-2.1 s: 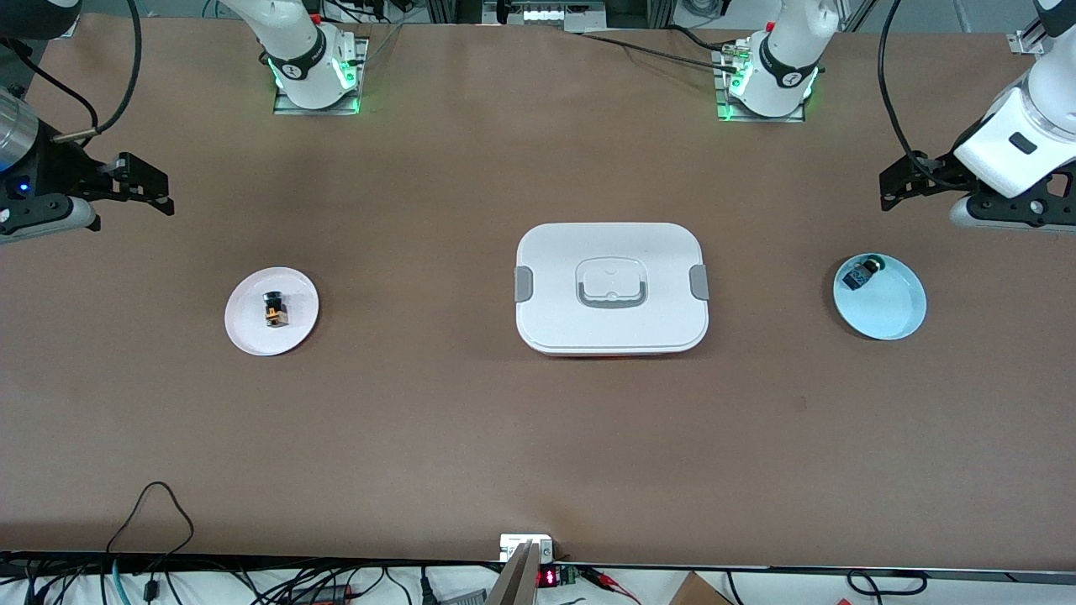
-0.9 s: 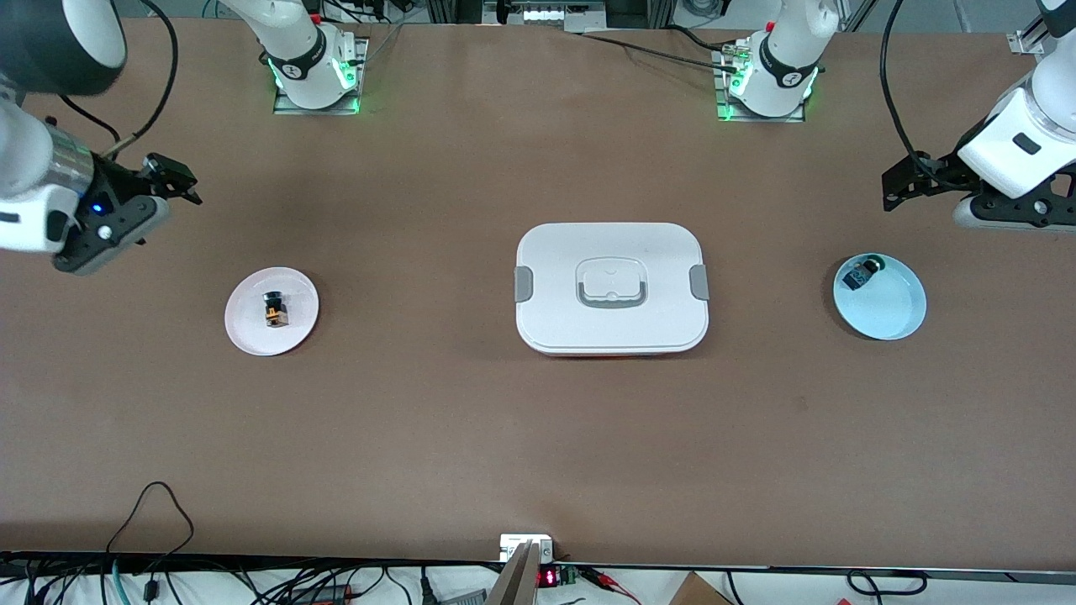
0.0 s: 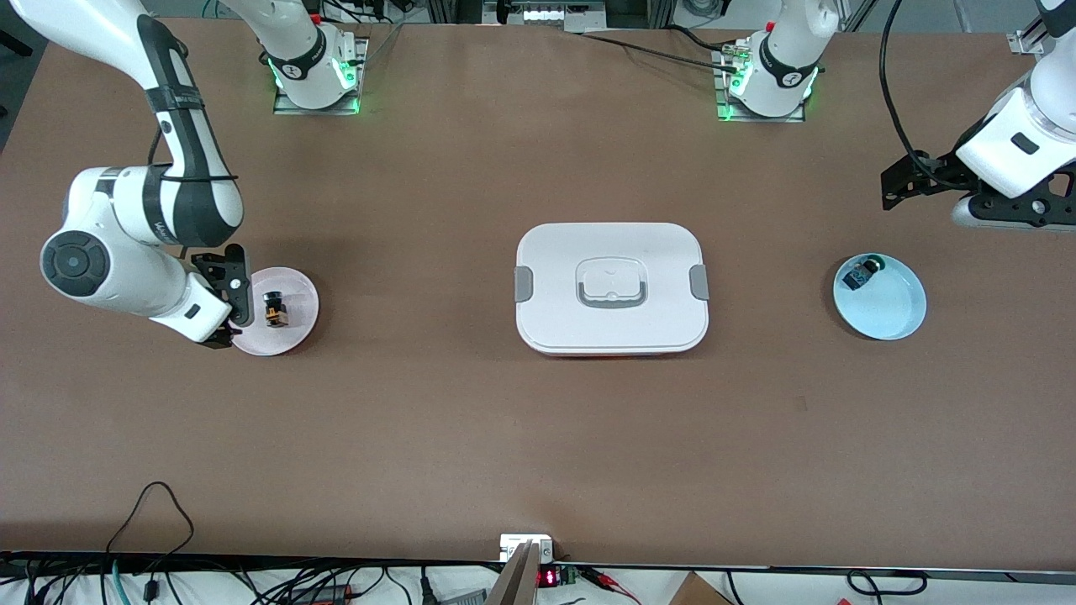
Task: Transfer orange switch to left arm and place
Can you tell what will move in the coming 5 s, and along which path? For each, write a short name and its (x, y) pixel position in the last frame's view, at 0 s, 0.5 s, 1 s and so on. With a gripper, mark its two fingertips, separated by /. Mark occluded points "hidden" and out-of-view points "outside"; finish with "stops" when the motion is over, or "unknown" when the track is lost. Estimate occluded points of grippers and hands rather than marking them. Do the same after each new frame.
orange and black switch: (276, 309) (276, 309) (276, 309) (276, 309) (276, 309) (276, 309) (276, 309) (280, 309) (306, 304) (389, 287) (470, 267)
robot's right gripper: (235, 331)/(232, 283) (267, 335)/(256, 293) (280, 332)/(267, 292) (274, 328)/(264, 288) (275, 329)/(266, 289) (278, 331)/(269, 291) (278, 327)/(272, 297) (281, 327)/(278, 297) (299, 326)/(294, 292) (386, 314)/(382, 277) (475, 289)/(474, 247)

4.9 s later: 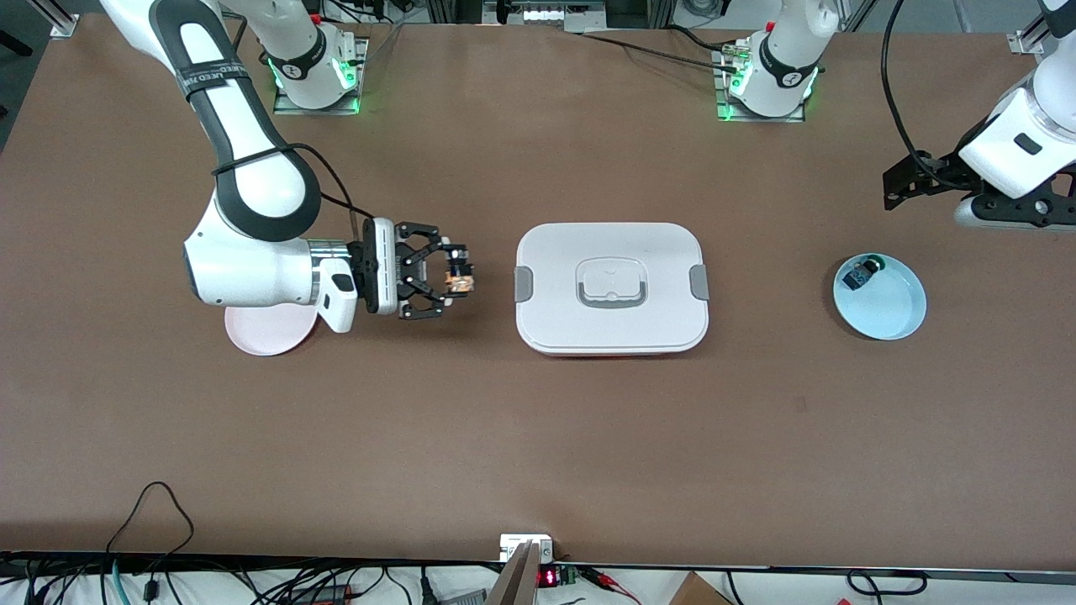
orange and black switch: (459, 271) (515, 252) (547, 242) (562, 241) (575, 238) (580, 237) (580, 237) (580, 237) (589, 237) (613, 237) (656, 236)
robot's left gripper: (888, 204)/(958, 208) (861, 181)/(925, 187) (821, 173)/(852, 183) (790, 201)/(789, 211) (662, 246)/(669, 247) (626, 251)/(625, 242) (571, 245)/(574, 233) (569, 245)/(570, 240) (570, 245)/(570, 240) (590, 246)/(589, 242) (644, 238)/(649, 237)
robot's right gripper: (463, 293)/(461, 252) (522, 277)/(521, 230) (556, 269)/(558, 220) (572, 268)/(574, 217) (586, 264)/(589, 214) (587, 265)/(590, 215) (587, 265)/(590, 215) (588, 265)/(591, 215) (588, 265)/(591, 215) (562, 291)/(568, 225) (486, 312)/(487, 245)

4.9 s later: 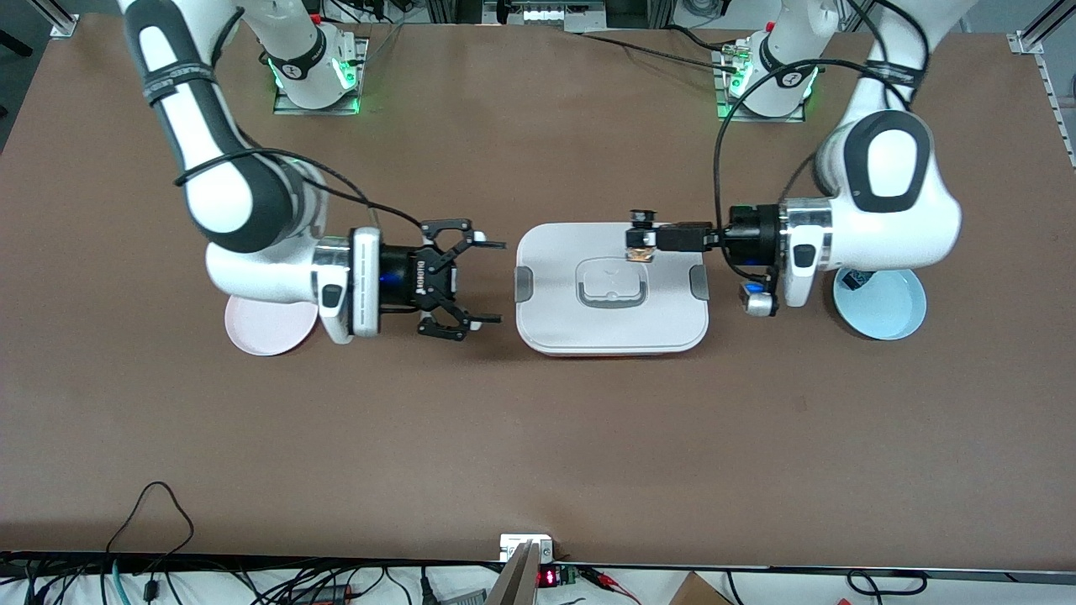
orange and black switch: (641, 235) (722, 237) (796, 240) (862, 234) (894, 269) (903, 293) (894, 301) stops
robot's left gripper: (627, 238)/(630, 237) (706, 238)/(718, 242) (781, 241)/(797, 250) (856, 236)/(871, 249) (902, 262)/(913, 277) (908, 290)/(914, 306) (889, 295)/(894, 310) (880, 298)/(885, 313) (880, 289)/(889, 318) (909, 255)/(921, 300) (953, 227)/(978, 276)
robot's right gripper: (502, 315)/(506, 248) (374, 305)/(367, 235) (280, 269)/(290, 202) (194, 245)/(229, 192) (137, 238)/(189, 198) (136, 237)/(193, 200) (107, 238)/(169, 205) (102, 238)/(171, 217) (98, 238)/(168, 221) (89, 242)/(158, 227) (90, 242)/(158, 228)

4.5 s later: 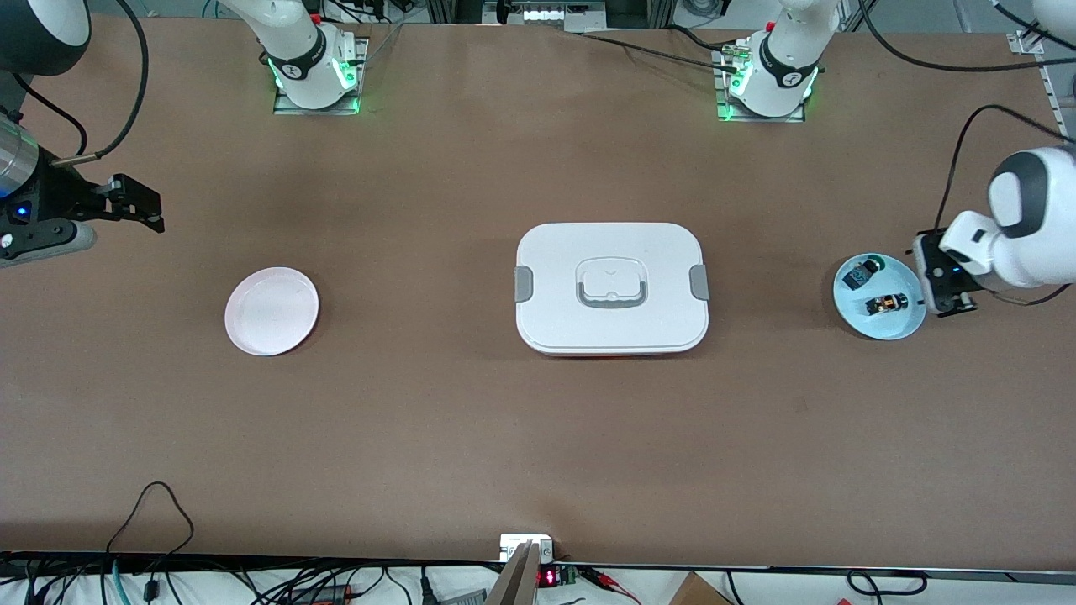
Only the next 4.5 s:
robot's left gripper: (911, 254)/(922, 299) (953, 226)/(978, 275) (940, 213)/(992, 248) (897, 214)/(964, 221) (912, 214)/(981, 212) (902, 214)/(970, 213) (903, 219)/(969, 217) (902, 213)/(966, 210) (899, 212)/(963, 211) (882, 208)/(947, 208)
robot's right gripper: (89, 242)/(158, 227) (89, 242)/(158, 228) (87, 242)/(155, 228) (91, 242)/(159, 228) (109, 241)/(173, 226) (114, 240)/(179, 225) (110, 233)/(177, 218) stops

